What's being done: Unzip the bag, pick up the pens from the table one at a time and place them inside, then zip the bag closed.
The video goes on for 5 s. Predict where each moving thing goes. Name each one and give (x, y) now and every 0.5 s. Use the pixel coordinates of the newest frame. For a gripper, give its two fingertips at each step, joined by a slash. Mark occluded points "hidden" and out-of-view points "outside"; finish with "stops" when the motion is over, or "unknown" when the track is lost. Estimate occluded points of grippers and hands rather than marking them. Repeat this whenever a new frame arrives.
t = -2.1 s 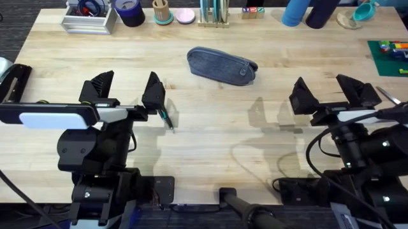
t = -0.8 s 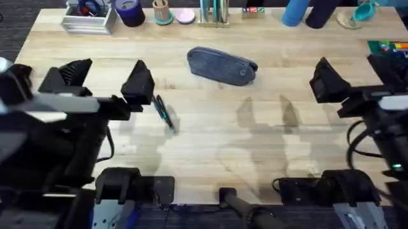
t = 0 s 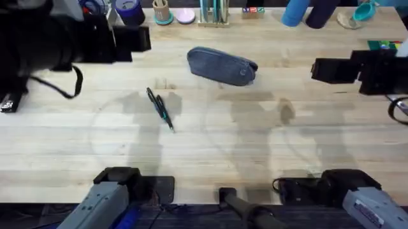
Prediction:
robot's left gripper: (92, 37)/(136, 36) (111, 26)/(150, 29) (115, 37)/(152, 40) (124, 30)/(159, 40) (143, 16)/(166, 34) (160, 3)/(172, 20) (178, 3)/(182, 32) (188, 14)/(183, 46) (193, 28)/(187, 55) (196, 28)/(191, 55) (200, 37)/(194, 62)
robot's right gripper: (317, 66)/(356, 66) (305, 66)/(341, 67) stops

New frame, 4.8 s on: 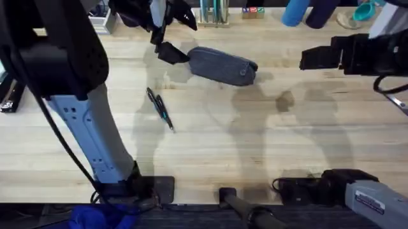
robot's left gripper: (197, 30)/(192, 57) (201, 37)/(196, 62) (202, 37)/(197, 62) (201, 40)/(197, 58) (199, 49)/(199, 50) stops
robot's right gripper: (304, 64)/(340, 65) (304, 64)/(340, 65) (304, 64)/(340, 65) (304, 64)/(340, 65) (304, 64)/(340, 65) (304, 64)/(339, 67) (292, 63)/(324, 73) (275, 63)/(306, 76) (245, 69)/(276, 80) (230, 64)/(259, 75) (227, 56)/(255, 67)

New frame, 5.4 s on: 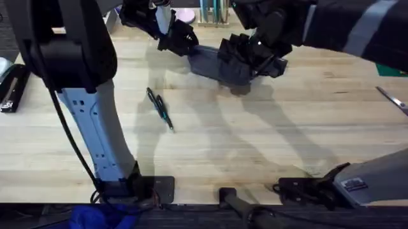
robot's right gripper: (230, 61)/(258, 71) (228, 62)/(255, 73) (235, 64)/(252, 71) (244, 67)/(244, 67) (244, 68)/(244, 68) (241, 63)/(241, 63) (240, 60)/(240, 60) (232, 56)/(232, 56) (223, 52)/(223, 53) (212, 53)/(212, 53) (203, 50)/(203, 50)

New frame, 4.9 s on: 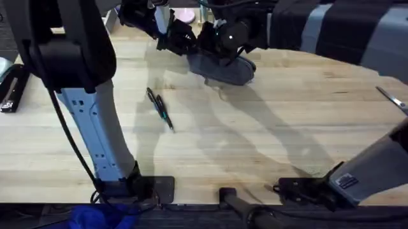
robot's left gripper: (199, 48)/(199, 48) (199, 48)/(199, 48) (199, 48)/(199, 48) (199, 48)/(199, 48) (196, 48)/(196, 48) (197, 47)/(197, 48) (198, 48)/(198, 48) (198, 48)/(198, 48) (199, 44)/(197, 51) (202, 35)/(197, 60) (202, 36)/(197, 61)
robot's right gripper: (204, 50)/(204, 50) (197, 52)/(197, 52) (197, 52)/(197, 52) (194, 51)/(200, 53) (189, 50)/(215, 59) (177, 49)/(208, 55) (189, 50)/(221, 54) (203, 56)/(237, 58) (228, 46)/(264, 50) (233, 42)/(270, 46) (233, 42)/(270, 46)

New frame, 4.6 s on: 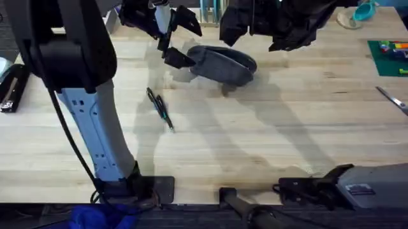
robot's left gripper: (202, 35)/(197, 60) (202, 37)/(197, 62) (186, 40)/(182, 60) (176, 28)/(175, 47) (169, 21)/(171, 46) (160, 39)/(169, 60) (147, 53)/(167, 71) (132, 48)/(160, 67) stops
robot's right gripper: (233, 42)/(270, 46) (233, 42)/(270, 46) (233, 42)/(270, 46) (234, 42)/(271, 43) (243, 37)/(282, 36) (247, 47)/(283, 36) (251, 52)/(286, 36) (260, 56)/(294, 38) (277, 47)/(277, 47) (270, 49)/(270, 49) (260, 52)/(260, 52)

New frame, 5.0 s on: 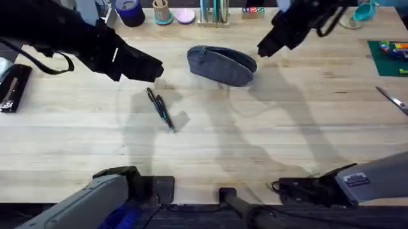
robot's right gripper: (260, 52)/(260, 52) (248, 56)/(248, 56) (239, 61)/(239, 61) (235, 66)/(235, 66) (227, 75)/(239, 59) (227, 75)/(239, 59) (230, 70)/(243, 54) (236, 54)/(252, 34) (249, 52)/(270, 33) (262, 50)/(286, 33) (265, 59)/(289, 43)

